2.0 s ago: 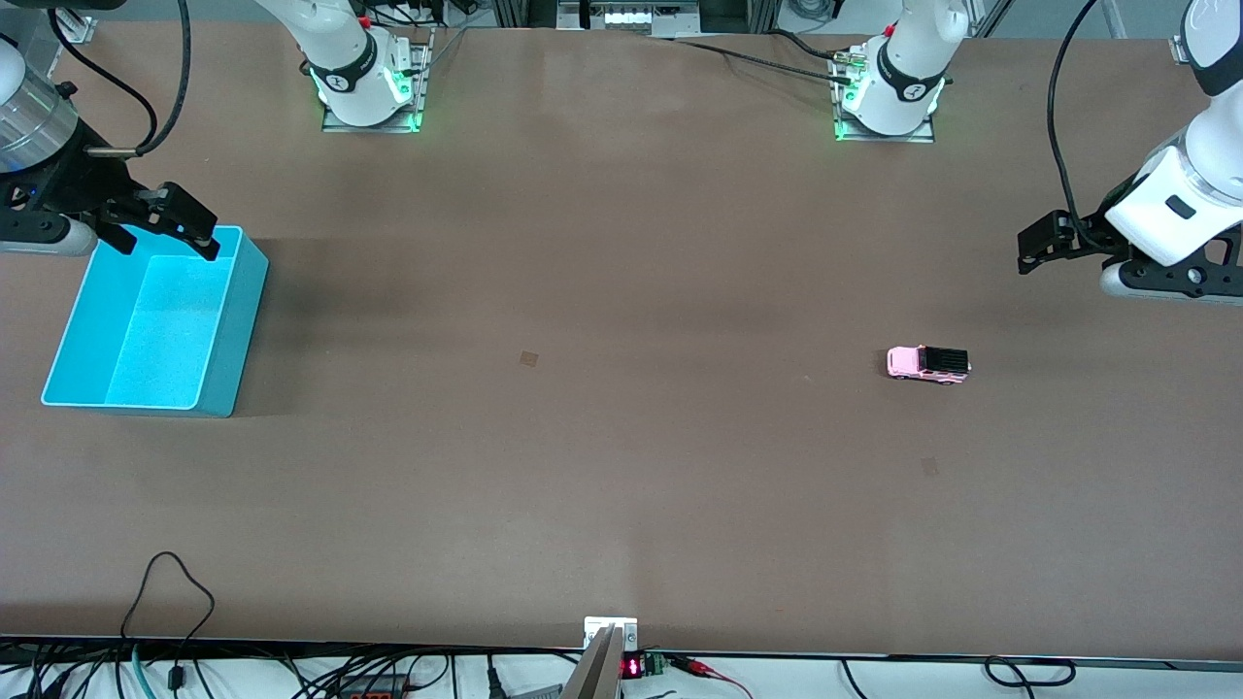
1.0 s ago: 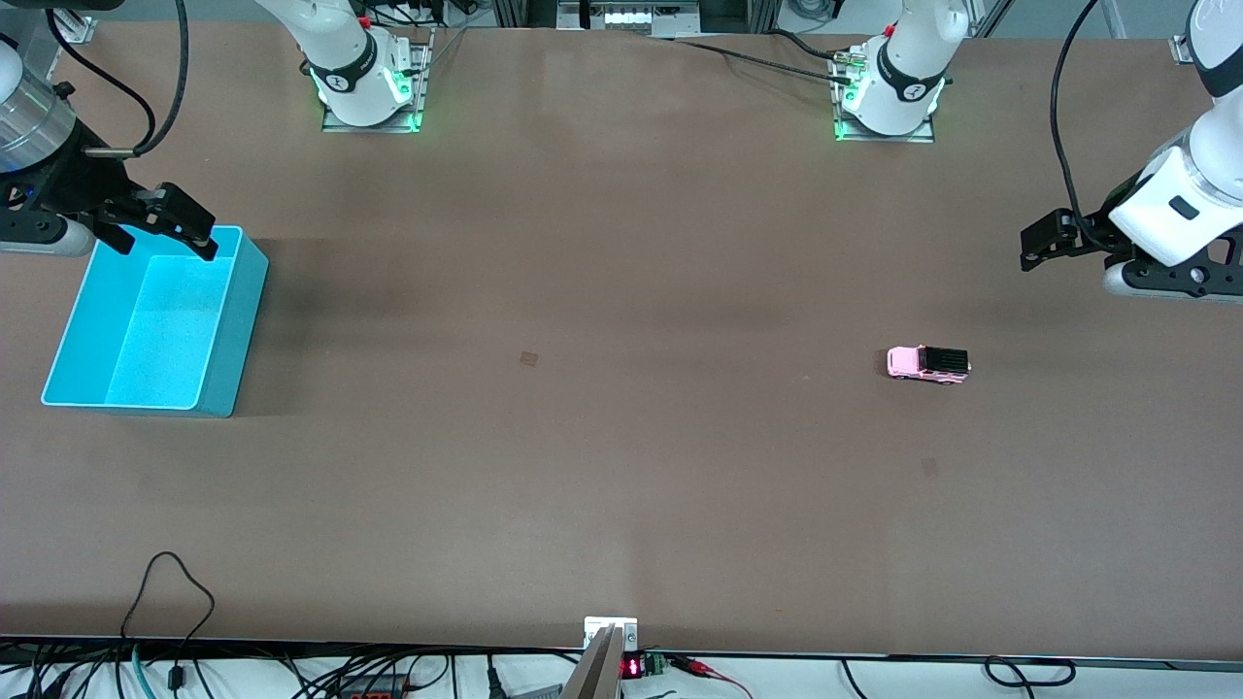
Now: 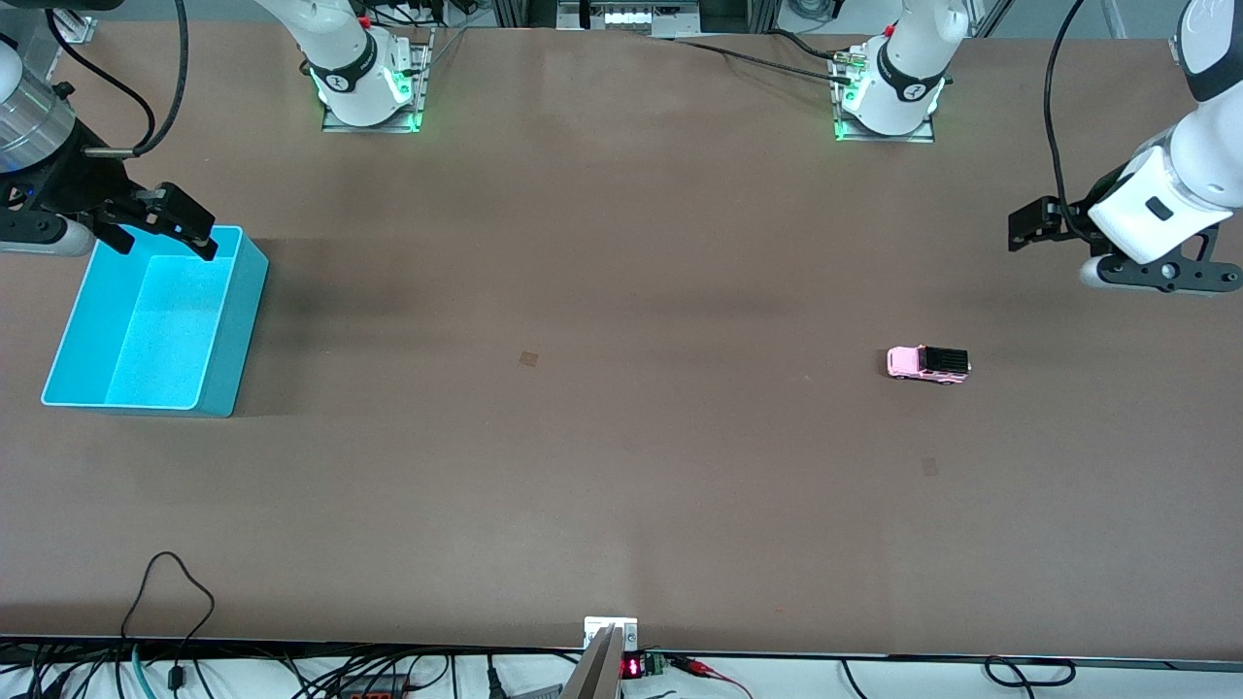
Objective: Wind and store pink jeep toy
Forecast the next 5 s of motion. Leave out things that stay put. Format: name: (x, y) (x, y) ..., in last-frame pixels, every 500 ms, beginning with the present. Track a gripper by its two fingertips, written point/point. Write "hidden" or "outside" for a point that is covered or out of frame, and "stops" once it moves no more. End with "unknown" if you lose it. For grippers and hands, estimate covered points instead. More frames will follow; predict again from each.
pink toy jeep: (928, 363) (928, 363) (928, 363) (928, 363) (928, 363) (928, 363) (931, 363) (939, 363) (1021, 369) (1072, 371) (1054, 369)
robot's left gripper: (1014, 243)/(1088, 249) (1001, 210)/(1069, 225) (994, 255)/(1041, 299) (990, 319)/(1009, 373) (945, 331)/(954, 381) (927, 335)/(935, 381) (929, 349)/(933, 374) (937, 349)/(941, 374) (1024, 355)/(1029, 380) (1079, 358)/(1084, 383) (1061, 352)/(1066, 395)

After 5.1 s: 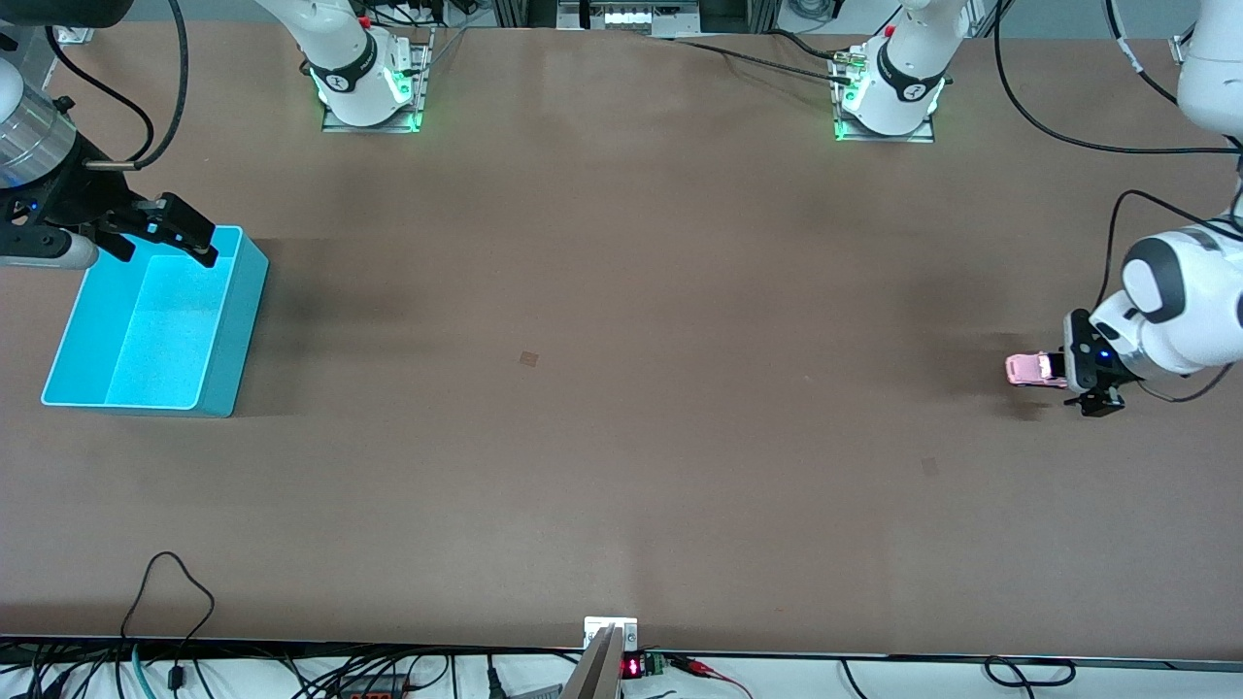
pink toy jeep: (1047, 369) (970, 365) (865, 359) (734, 352) (585, 340) (440, 328) (314, 314) (289, 313) stops
robot's left gripper: (1065, 352)/(1070, 400) (1090, 334)/(1099, 389) (1078, 316)/(1105, 373) (1019, 290)/(1074, 333) (1029, 292)/(1106, 306) (1056, 277)/(1133, 275) (1052, 257)/(1130, 263) (1053, 251)/(1131, 258) (1055, 250)/(1133, 257) (1059, 248)/(1138, 255) (1061, 235)/(1140, 242)
robot's right gripper: (134, 255)/(209, 260) (133, 255)/(209, 260) (133, 255)/(209, 260) (133, 255)/(209, 260) (133, 255)/(209, 260) (133, 255)/(209, 260) (133, 255)/(209, 260) (135, 257)/(210, 262) (155, 267)/(228, 243) (205, 295)/(237, 239) (256, 321)/(270, 267)

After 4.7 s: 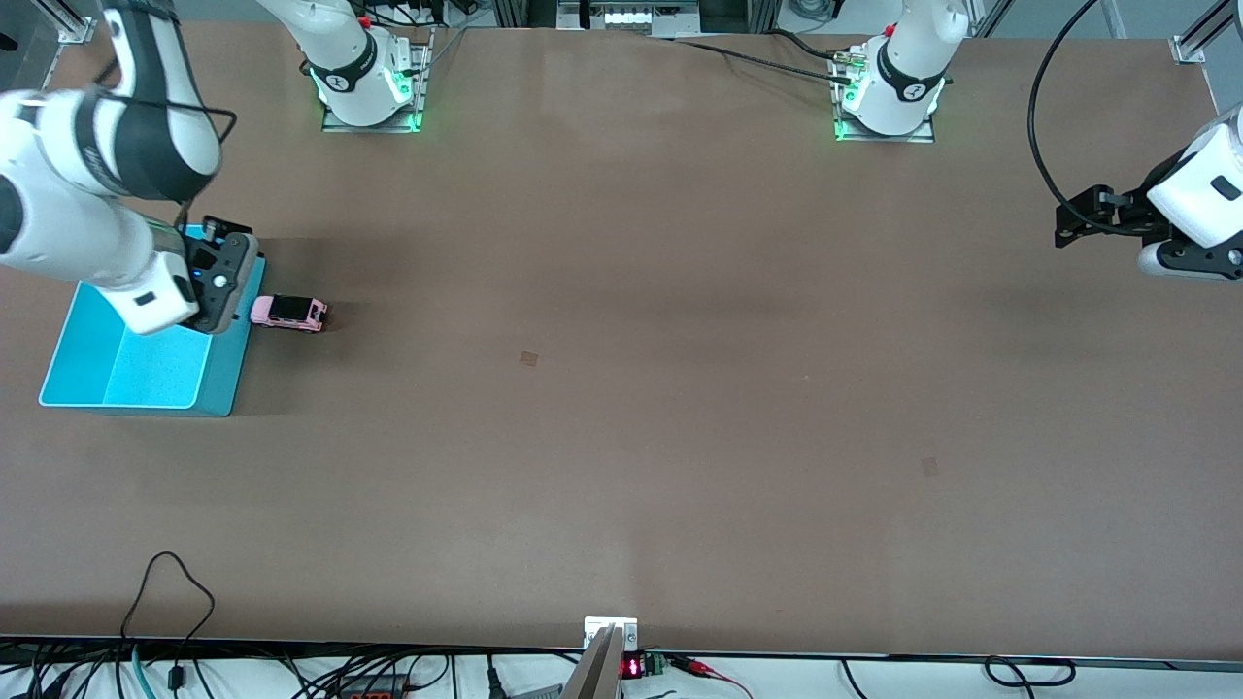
pink toy jeep: (289, 313) (289, 313) (289, 313) (289, 310) (291, 312) (278, 320) (229, 315) (187, 307) (164, 305) (181, 307) (181, 311)
robot's right gripper: (231, 312)/(254, 256) (267, 323)/(279, 272) (279, 320)/(292, 273) (274, 323)/(286, 285) (276, 319)/(284, 296) (269, 329)/(283, 305) (213, 314)/(240, 299) (141, 296)/(171, 291) (147, 301)/(174, 300) (165, 302)/(190, 301) (141, 315)/(188, 313)

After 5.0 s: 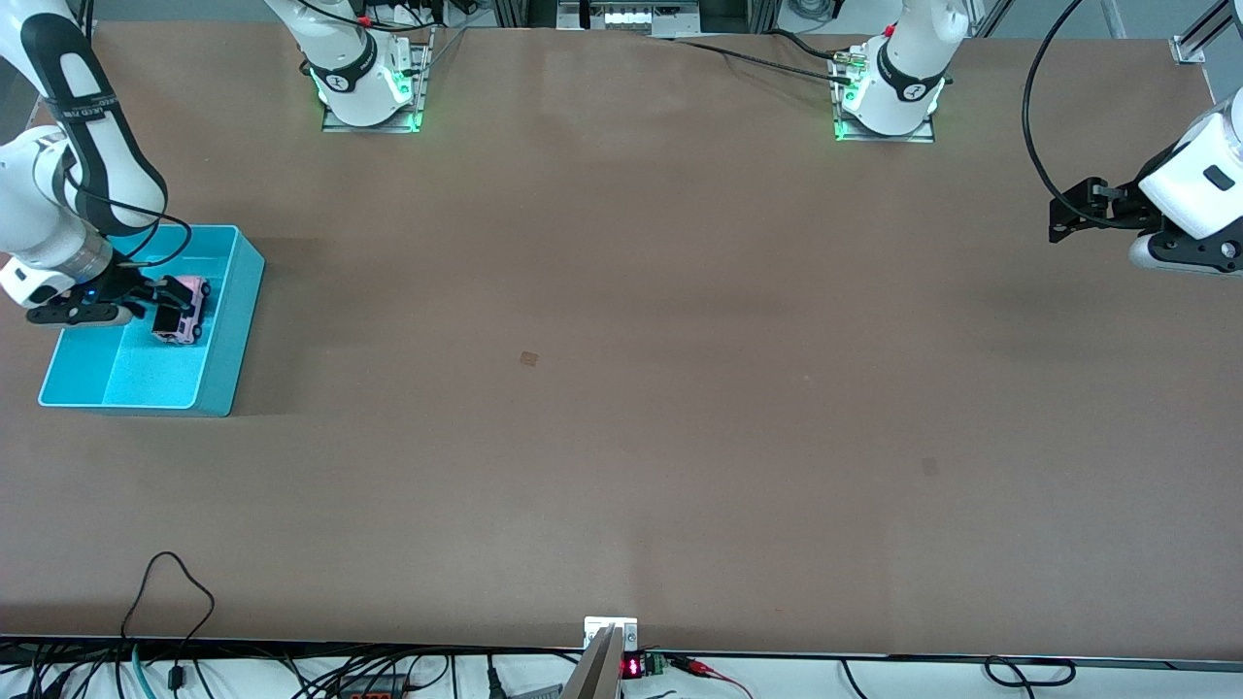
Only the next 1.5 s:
robot's right gripper: (144, 314)/(189, 312) (108, 325)/(169, 315) (118, 327)/(188, 310) (124, 289)/(199, 284)

